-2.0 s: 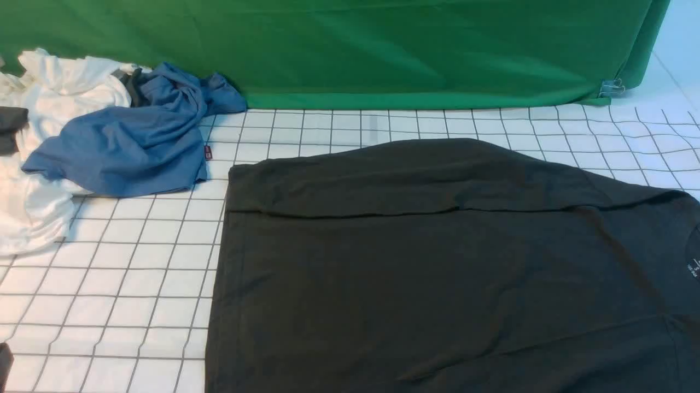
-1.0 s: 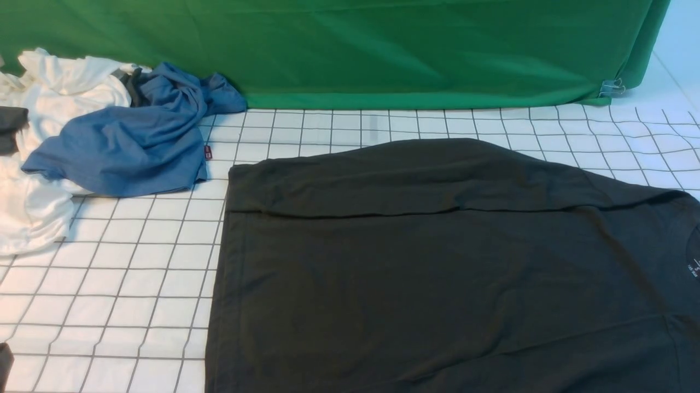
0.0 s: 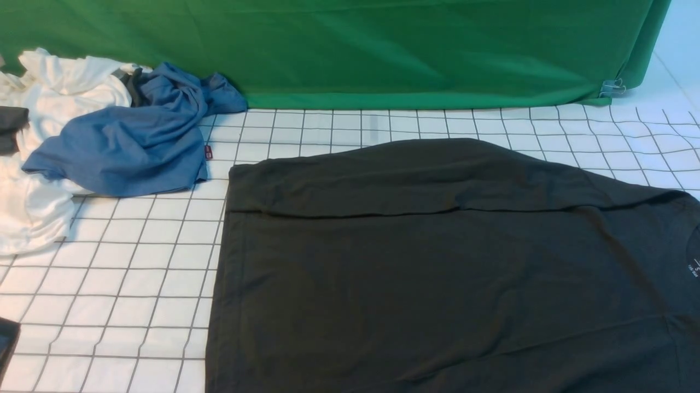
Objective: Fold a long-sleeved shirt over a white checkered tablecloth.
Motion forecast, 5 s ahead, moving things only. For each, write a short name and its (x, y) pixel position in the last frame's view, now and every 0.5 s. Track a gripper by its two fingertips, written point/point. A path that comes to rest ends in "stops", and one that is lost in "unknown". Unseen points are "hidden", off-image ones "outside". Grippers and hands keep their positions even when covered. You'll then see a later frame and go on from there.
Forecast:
robot's left gripper: outside outside (62, 222)/(63, 223) (222, 385)/outside outside outside (252, 282)/(252, 282) (258, 227)/(259, 228) (261, 230)/(265, 236) (261, 222)/(266, 228) (233, 150)/(264, 175)
robot's right gripper: outside outside outside (694, 315)/(695, 314) (684, 262)/(685, 260) (684, 262)/(686, 260) (684, 262)/(686, 260) (689, 261)/(691, 259) outside (684, 262)/(686, 261) (658, 221)/(683, 214)

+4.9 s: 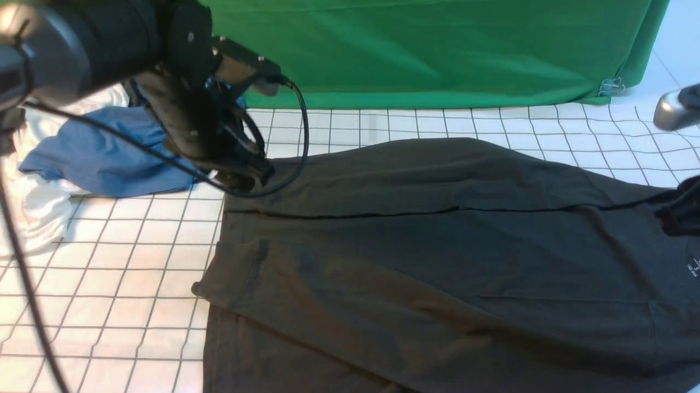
robot's left gripper: (229, 164)/(257, 182) (271, 176)/(287, 208) (251, 177)/(260, 192) (251, 200)/(253, 203) (257, 187)/(274, 216) (267, 182)/(270, 186) (260, 165)/(262, 167) (265, 207)/(267, 210) (229, 304)/(230, 307) (216, 282)/(245, 316) outside
robot's right gripper: (659, 226)/(681, 219) (657, 221)/(684, 214) (658, 219)/(682, 213) (659, 218)/(682, 212) (658, 216)/(681, 210) (658, 216)/(681, 210) (658, 215)/(681, 209) (663, 202)/(686, 195) (664, 204)/(687, 197) (664, 206)/(687, 199) (652, 190)/(676, 181)

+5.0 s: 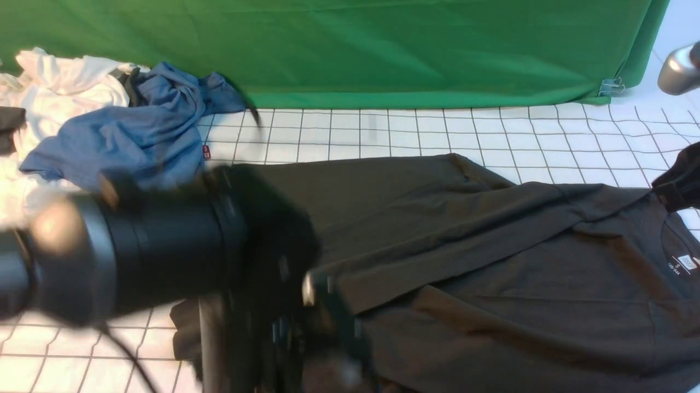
dark long-sleeved shirt: (446, 284) (446, 284) (446, 284) (443, 285) (438, 286) (435, 287) (435, 287) (432, 289) (425, 268) (417, 242) (419, 227)
robot's left gripper: outside outside outside outside outside outside outside outside (152, 265)/(152, 265) (165, 143)/(165, 144) (194, 115)/(195, 115)
robot's right gripper: (652, 190)/(676, 181) (625, 190)/(648, 177) (625, 200)/(647, 186) (625, 209)/(647, 195) (642, 344)/(678, 291) (580, 392)/(605, 349) outside/(583, 376) outside (645, 316)/(648, 314) (580, 198)/(583, 196) (562, 162)/(564, 160)

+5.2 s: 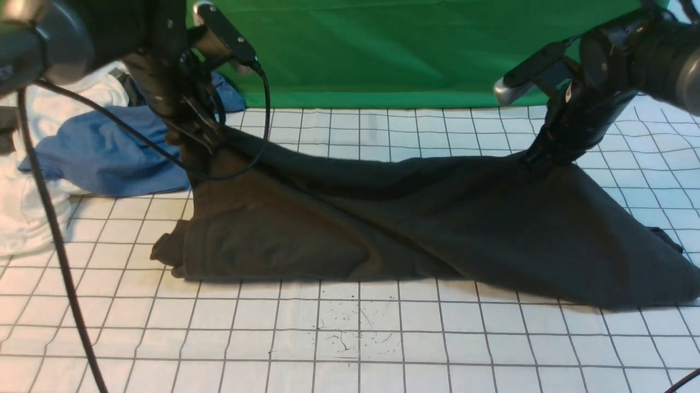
dark long-sleeved shirt: (422, 225) (424, 225) (427, 226) (427, 226) (426, 226) (427, 220) (418, 211) (374, 215) (330, 219) (320, 226) (320, 226)
robot's left gripper: (204, 123)/(204, 124) (195, 117)/(204, 125) (219, 94)/(266, 112) (298, 134)/(320, 145) (301, 137)/(318, 146) (295, 135)/(312, 146) (200, 48)/(222, 60) (119, 10)/(144, 21) (125, 10)/(150, 20) (153, 27)/(175, 34) (272, 160)/(274, 161)
robot's right gripper: (549, 164)/(551, 163) (532, 159)/(556, 145) (629, 144)/(675, 135) (655, 254)/outside (640, 263)/(689, 267) (652, 260)/(657, 260) (665, 81)/(671, 79) (331, 99)/(336, 97) (205, 148)/(212, 145) (259, 93)/(292, 78) (405, 156)/(406, 156)

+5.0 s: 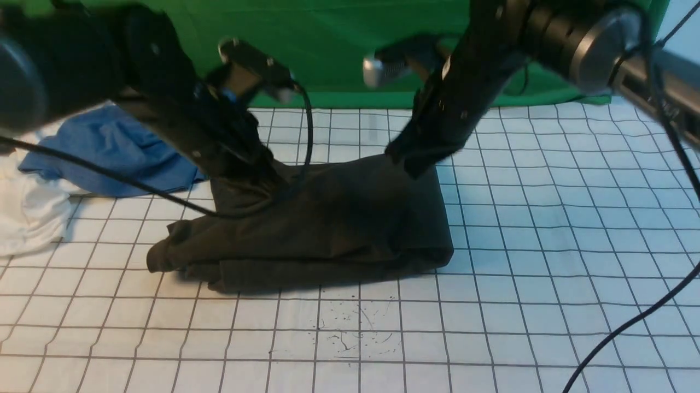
robot's left gripper: (275, 174)/(276, 175) (254, 250)/(256, 250) (214, 149)/(216, 150) (204, 148)/(206, 149) (89, 134)/(92, 135) outside outside stops
robot's right gripper: (405, 169)/(406, 168) (426, 231)/(427, 230) (410, 163)/(411, 163) (345, 239)/(346, 239) outside (694, 9)/(697, 8) outside outside outside outside outside

